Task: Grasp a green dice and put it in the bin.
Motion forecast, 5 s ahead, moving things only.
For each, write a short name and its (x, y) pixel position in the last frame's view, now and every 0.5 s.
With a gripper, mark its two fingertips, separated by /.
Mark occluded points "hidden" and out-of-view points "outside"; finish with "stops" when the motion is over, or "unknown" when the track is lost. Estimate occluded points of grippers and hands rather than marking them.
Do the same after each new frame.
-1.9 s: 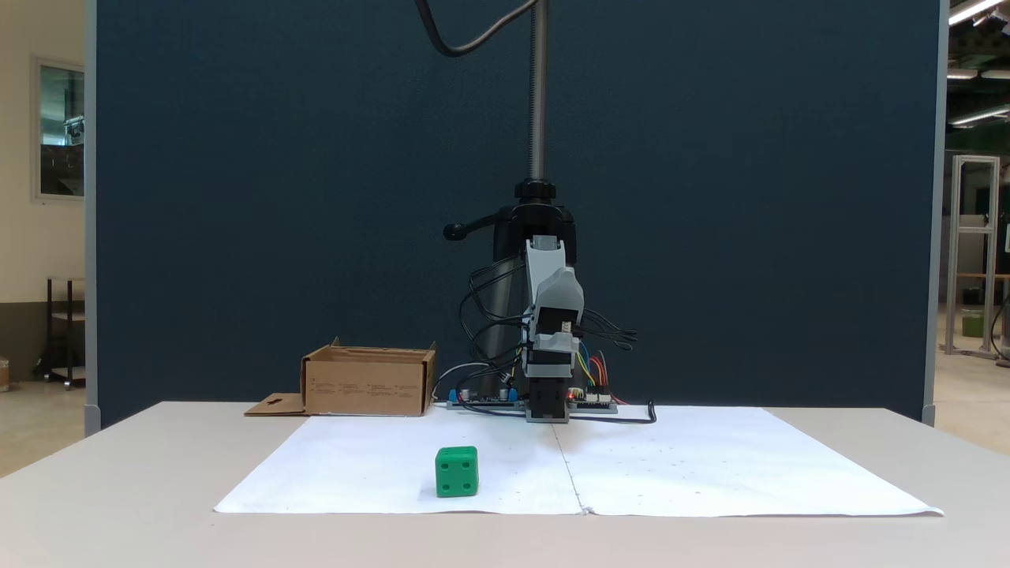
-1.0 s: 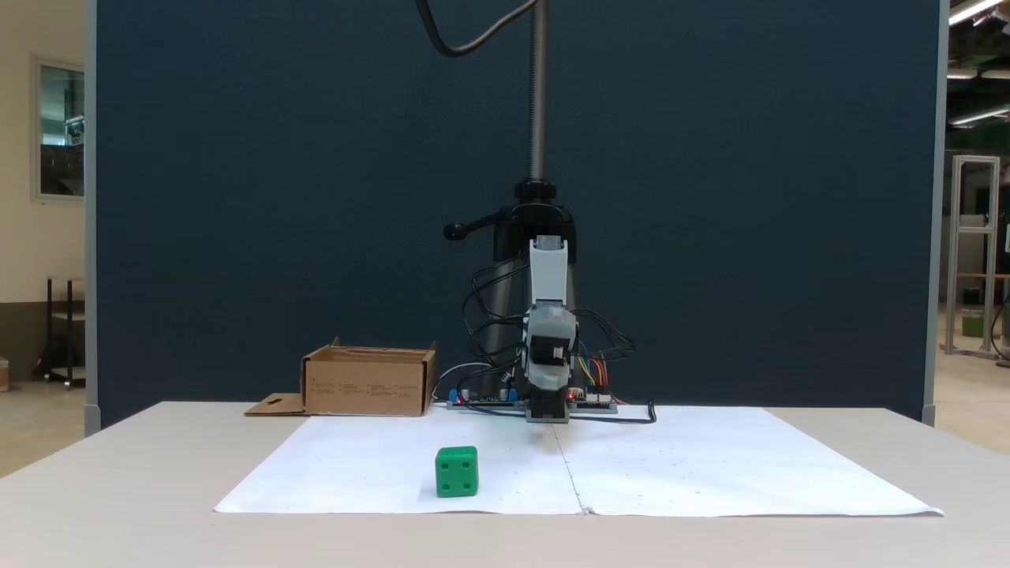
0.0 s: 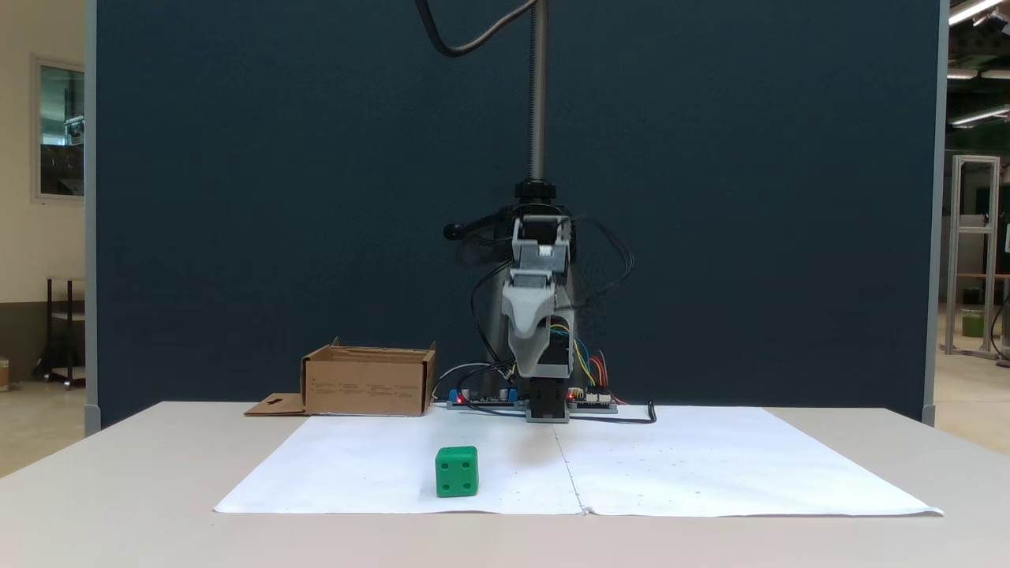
green dice: (456, 472) (456, 472) (456, 472) (456, 472) (456, 472) (456, 472) (456, 472) (456, 472) (456, 471) (446, 455) (406, 371)
gripper: (514, 270)/(524, 319) (467, 285)/(486, 325) (426, 317)/(456, 353) (406, 367)/(449, 397) (378, 403)/(426, 427) (374, 425)/(424, 446) (376, 447)/(426, 466) (372, 455)/(419, 474) (384, 477)/(424, 490) (394, 484)/(419, 492) (324, 350)/(347, 369)

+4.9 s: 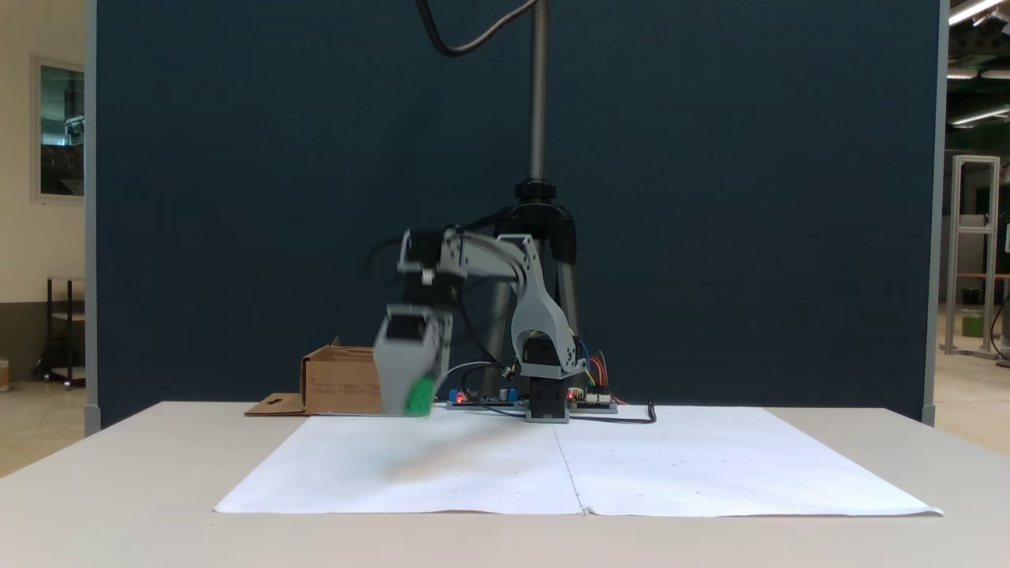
green dice: (410, 394) (387, 279) (377, 284) (396, 349) (365, 358) hidden hidden hidden hidden hidden hidden
gripper: (337, 388)/(361, 405) (314, 228)/(331, 251) (312, 250)/(327, 267) (337, 331)/(349, 342) (312, 312)/(322, 329) (305, 289)/(321, 318) (297, 182)/(312, 227) (436, 168)/(442, 226) (557, 311)/(553, 358) (568, 265)/(565, 317) (566, 266)/(565, 316)

